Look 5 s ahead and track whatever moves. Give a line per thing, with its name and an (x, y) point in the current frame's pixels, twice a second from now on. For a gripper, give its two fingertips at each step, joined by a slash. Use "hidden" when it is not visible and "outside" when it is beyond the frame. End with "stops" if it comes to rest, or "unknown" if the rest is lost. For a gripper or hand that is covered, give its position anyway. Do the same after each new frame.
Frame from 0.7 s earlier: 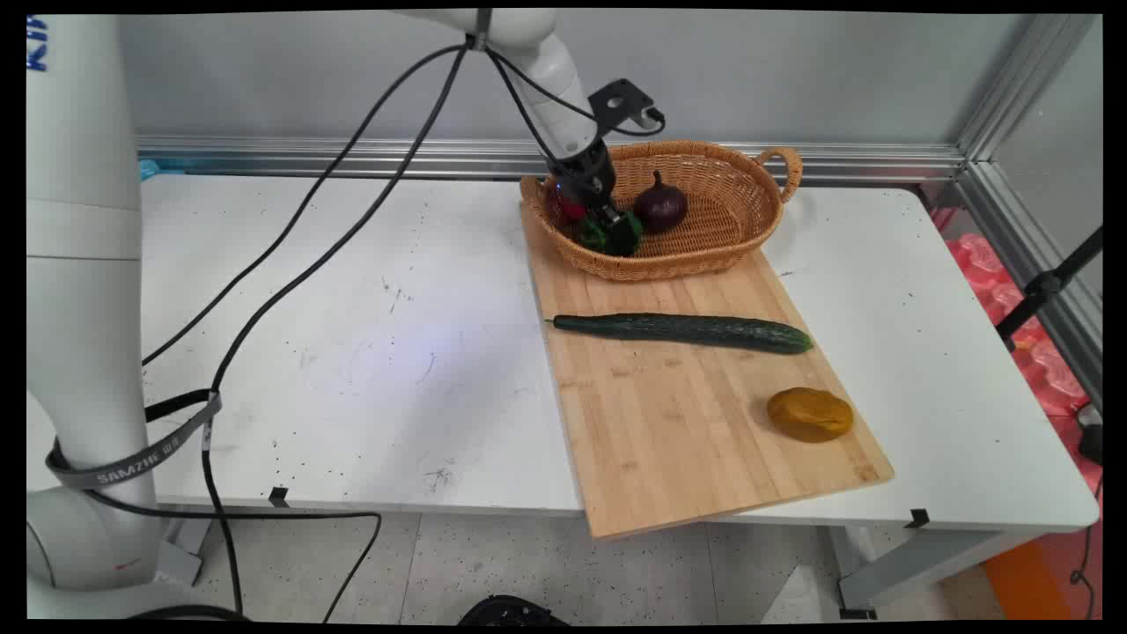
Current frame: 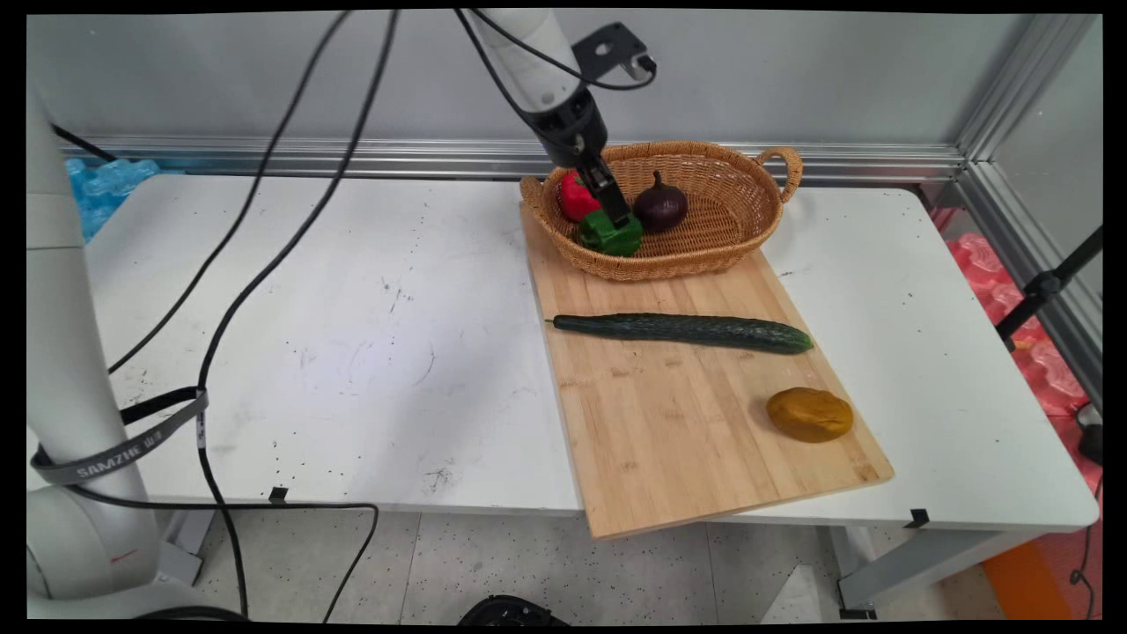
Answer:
yellow-brown potato: (810, 414) (810, 414) (810, 414) (810, 414) (810, 414) (810, 414) (810, 414) (810, 414) (810, 414) (817, 401) (797, 343)
robot gripper: (620, 220)/(604, 183) (558, 231)/(564, 223) (532, 250)/(553, 259) (560, 280)/(583, 289) (588, 310)/(613, 319) (669, 353)/(681, 340) (750, 396)/(748, 362) (781, 417)/(774, 377) (805, 435)/(794, 391) (818, 427)/(805, 382) (801, 369)/(788, 325)

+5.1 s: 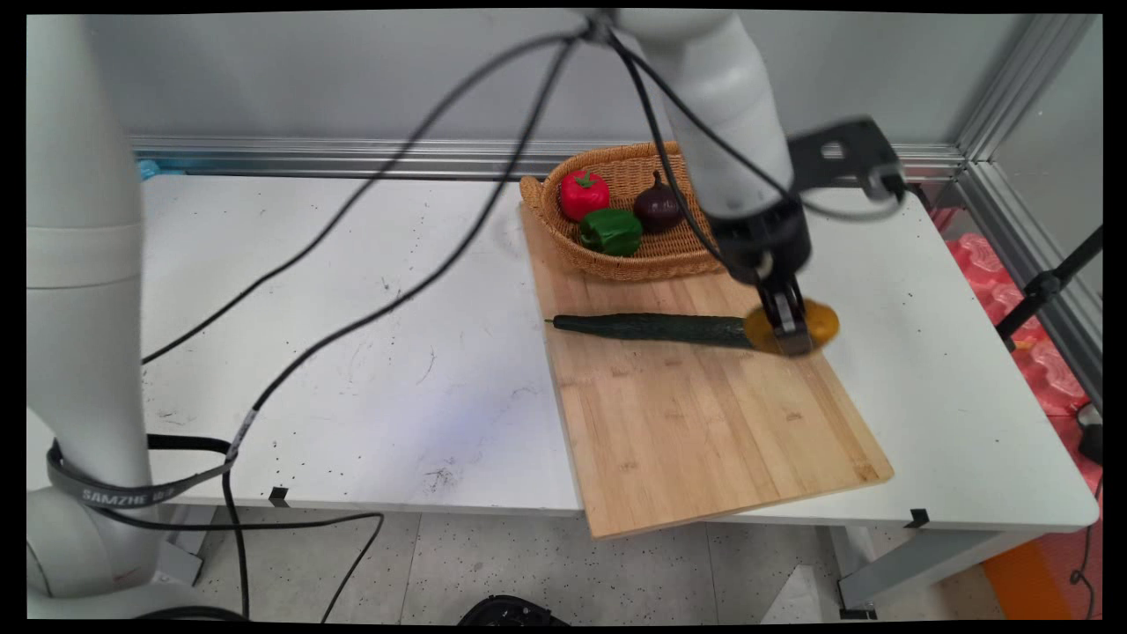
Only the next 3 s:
yellow-brown potato: (791, 326) (747, 274) (703, 223) (663, 176) (672, 200) (680, 225) (687, 243)
robot gripper: (796, 352)/(782, 308) (756, 298)/(740, 258) (717, 244)/(699, 209) (680, 195)/(661, 163) (689, 215)/(670, 183) (698, 234)/(679, 202) (704, 248)/(685, 217)

